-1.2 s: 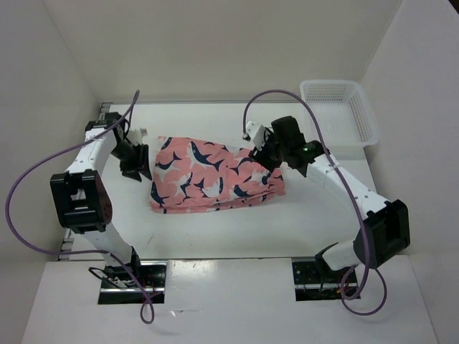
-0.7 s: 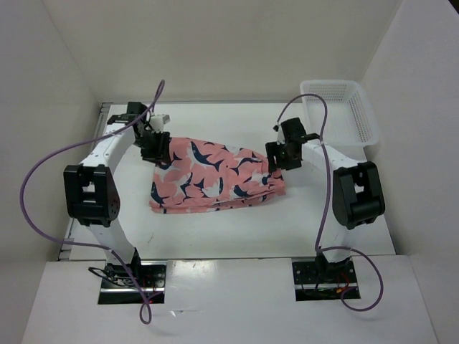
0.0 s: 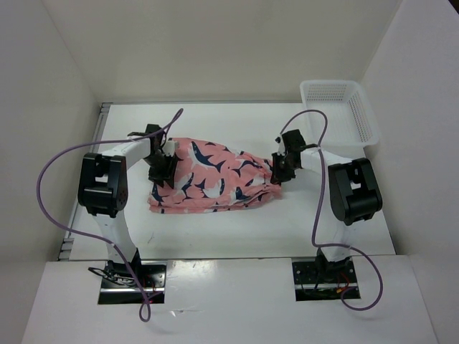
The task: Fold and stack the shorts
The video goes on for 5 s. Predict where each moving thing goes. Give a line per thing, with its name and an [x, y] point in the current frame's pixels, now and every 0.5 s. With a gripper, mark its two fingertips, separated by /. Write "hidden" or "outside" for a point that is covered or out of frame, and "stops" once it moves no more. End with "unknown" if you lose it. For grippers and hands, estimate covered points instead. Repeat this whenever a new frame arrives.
pink shark-print shorts: [210, 178] [210, 178] [222, 171] [251, 159] [245, 164] [238, 168] [236, 166] [234, 165] [234, 166] [233, 165] [229, 162]
robot's left gripper: [164, 186]/[174, 187] [160, 181]/[171, 182] [157, 177]/[166, 177] [201, 174]/[201, 174] [212, 171]/[212, 171] [208, 168]/[209, 169] [191, 160]/[198, 161] [191, 135]/[200, 137] [201, 155]/[212, 158] [205, 162]/[207, 163] [198, 144]/[199, 144]
robot's right gripper: [272, 182]/[273, 182] [273, 178]/[273, 178] [278, 171]/[278, 171] [290, 135]/[290, 135] [233, 151]/[233, 151] [206, 156]/[220, 149] [221, 155]/[224, 153] [215, 183]/[216, 182] [261, 143]/[271, 140] [265, 187]/[275, 185] [265, 189]/[265, 189]

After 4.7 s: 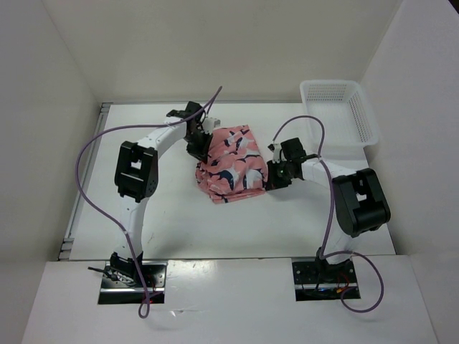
pink shark-print shorts: [232, 165] [227, 161] [227, 161] [227, 161] [227, 161] [227, 161] [226, 157] stops
robot's left gripper: [205, 162]/[206, 162] [195, 142]/[199, 143] [187, 142]/[201, 145] [194, 169]/[207, 173] [203, 179]/[205, 180] [201, 181]/[201, 181] [190, 188]/[196, 190] [181, 154]/[193, 156] [119, 134]/[142, 134] [118, 141]/[141, 141] [114, 146]/[139, 146]
robot's right gripper: [267, 188]/[267, 188] [264, 190]/[264, 190] [245, 153]/[259, 148] [246, 132]/[260, 132] [246, 129]/[256, 130] [249, 132]/[249, 132] [242, 122]/[256, 125] [244, 118]/[262, 118] [290, 128]/[316, 118] [323, 149]/[353, 142] [326, 163]/[357, 156]

